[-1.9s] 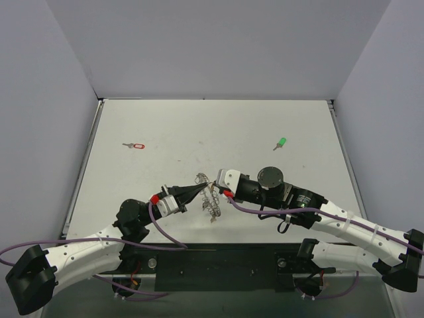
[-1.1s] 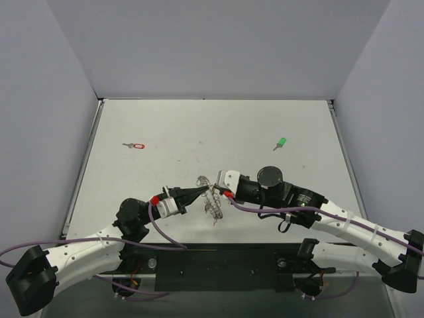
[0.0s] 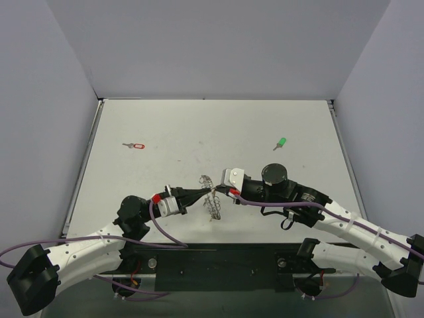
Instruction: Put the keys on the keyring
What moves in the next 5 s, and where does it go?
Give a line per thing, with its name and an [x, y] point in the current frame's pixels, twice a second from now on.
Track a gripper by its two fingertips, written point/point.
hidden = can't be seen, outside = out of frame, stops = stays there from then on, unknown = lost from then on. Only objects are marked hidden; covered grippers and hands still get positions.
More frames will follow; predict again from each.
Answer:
large metal keyring with small rings and keys: [210, 197] [213, 201] [215, 202] [213, 196] [215, 200] [214, 198] [213, 196] [213, 196] [213, 197] [210, 195] [207, 189]
robot's left gripper: [211, 189]/[211, 189] [212, 190]/[212, 190] [213, 190]/[213, 190] [213, 188]/[213, 188] [213, 187]/[213, 187] [213, 187]/[213, 187] [212, 186]/[212, 186] [212, 185]/[212, 185] [211, 185]/[211, 185] [210, 181]/[210, 181] [204, 173]/[204, 173]
robot's right gripper: [215, 188]/[216, 186] [216, 189]/[216, 187] [218, 190]/[218, 188] [218, 189]/[218, 187] [218, 190]/[218, 188] [218, 190]/[218, 188] [218, 190]/[218, 188] [217, 190]/[218, 188] [217, 189]/[217, 187] [216, 186]/[216, 184] [210, 179]/[210, 177]

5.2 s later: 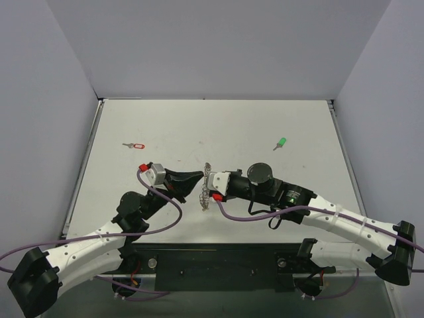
large metal keyring with small rings and keys: [206, 186] [206, 183] [208, 181] [220, 189] [229, 192] [228, 189] [230, 189] [232, 190] [232, 191] [231, 193] [229, 194]
robot's left gripper: [202, 172]/[202, 172] [204, 171]/[204, 171] [205, 167]/[205, 167] [226, 180]/[226, 180] [230, 179]/[230, 179] [230, 175]/[230, 175] [229, 175]/[229, 175] [229, 175]/[229, 175] [230, 177]/[230, 177] stops
robot's right gripper: [208, 178]/[209, 176] [209, 178]/[209, 176] [229, 188]/[231, 173] [252, 180]/[256, 159] [254, 187]/[254, 174] [237, 176]/[239, 167] [233, 177]/[234, 172] [232, 179]/[232, 175] [234, 181]/[233, 175] [234, 182]/[234, 181] [233, 183]/[233, 181]

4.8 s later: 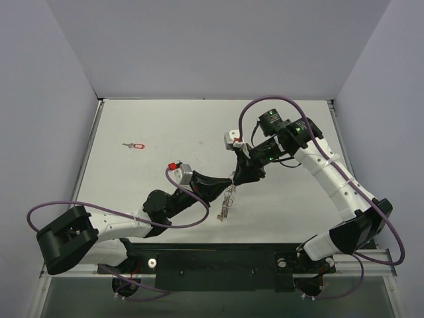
large metal keyring with small rings and keys: [229, 194] [229, 194] [244, 200] [244, 195] [236, 195] [238, 195] [243, 194] [231, 193] [231, 189] [234, 189] [230, 189]
robot's left gripper: [231, 180]/[231, 180] [228, 180]/[228, 181] [220, 180]/[226, 194] [232, 181]/[234, 186] [234, 178]/[237, 183] [237, 177]/[239, 181] [241, 180]/[241, 180] [234, 181]/[234, 181] [229, 176]/[229, 176] stops
robot's right gripper: [234, 184]/[233, 181] [231, 182]/[231, 181] [243, 185]/[243, 184] [243, 181]/[242, 179] [240, 180]/[240, 178] [240, 181]/[240, 179] [242, 182]/[242, 180] [247, 177]/[245, 170] [241, 184]/[240, 175] [234, 174]/[235, 169] [234, 176]/[234, 174]

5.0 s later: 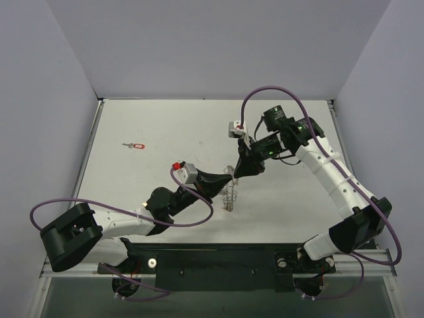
large metal keyring with small rings and keys: [229, 189] [233, 192] [235, 195] [238, 194] [243, 198] [242, 200] [245, 202] [243, 202] [246, 202] [241, 200] [236, 199]
robot's left gripper: [231, 176]/[231, 176] [231, 176]/[231, 176] [232, 177]/[232, 177] [220, 170]/[227, 184] [235, 180]/[238, 190] [243, 182]/[245, 188] [245, 184]/[246, 188] [246, 186]/[247, 188] [247, 187]/[247, 188] [246, 188]/[246, 188] [236, 187]/[236, 187]
robot's right gripper: [234, 176]/[234, 174] [234, 179]/[234, 177] [236, 179]/[236, 178] [243, 183]/[242, 182] [246, 186]/[245, 185] [247, 187]/[246, 186] [247, 188]/[247, 186] [248, 189]/[247, 187] [248, 189]/[248, 188] [248, 189]/[248, 188] [250, 186]/[248, 177]

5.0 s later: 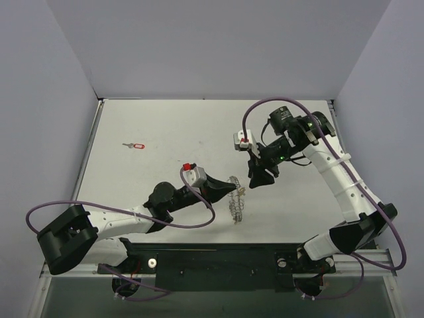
large metal keyring with small rings and keys: [236, 199] [232, 189] [230, 187] [229, 185] [229, 185] [229, 189] [230, 191] [231, 192] [235, 192] [241, 191] [242, 193]
robot's left gripper: [236, 186]/[236, 186] [230, 174]/[230, 174] [230, 174]/[230, 174] [229, 173]/[229, 173] [228, 173]/[228, 173] [230, 177]/[230, 177] [231, 178]/[231, 178] [231, 179]/[231, 179] [231, 179]/[231, 179] [216, 170]/[223, 186] [230, 176]/[234, 185]
robot's right gripper: [249, 186]/[248, 178] [239, 169]/[239, 162] [235, 171]/[236, 166] [233, 174]/[234, 171] [238, 176]/[239, 169] [242, 182]/[240, 174] [239, 184]/[236, 178] [236, 184]/[234, 179] [234, 182]/[233, 181] [241, 182]/[241, 180] [244, 181]/[244, 179]

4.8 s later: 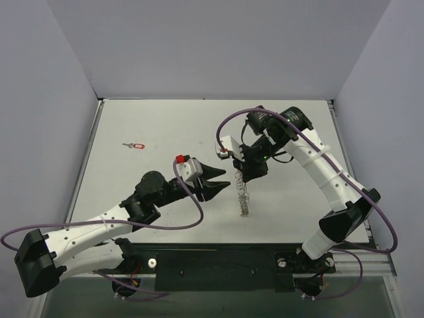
large metal keyring with small rings and keys: [242, 193] [241, 193] [237, 191] [237, 193] [240, 192] [236, 194] [229, 191] [230, 188] [228, 189] [227, 189] [235, 191]
robot's left gripper: [225, 172]/[230, 182] [238, 181]/[240, 188] [237, 177]/[239, 183] [238, 177]/[240, 183] [240, 179]/[241, 181] [238, 182]/[238, 182] [229, 176]/[229, 176] [228, 174]/[228, 174] [229, 175]/[229, 175] [229, 175]/[229, 175] [221, 175]/[224, 180]
robot's right gripper: [244, 181]/[244, 179] [244, 180]/[244, 179] [244, 181]/[244, 179] [243, 181]/[243, 179] [243, 181]/[242, 180] [244, 182]/[243, 177] [248, 190]/[246, 182] [235, 179]/[235, 171] [231, 176]/[231, 170] [230, 176]/[230, 174] [238, 177]/[238, 175]

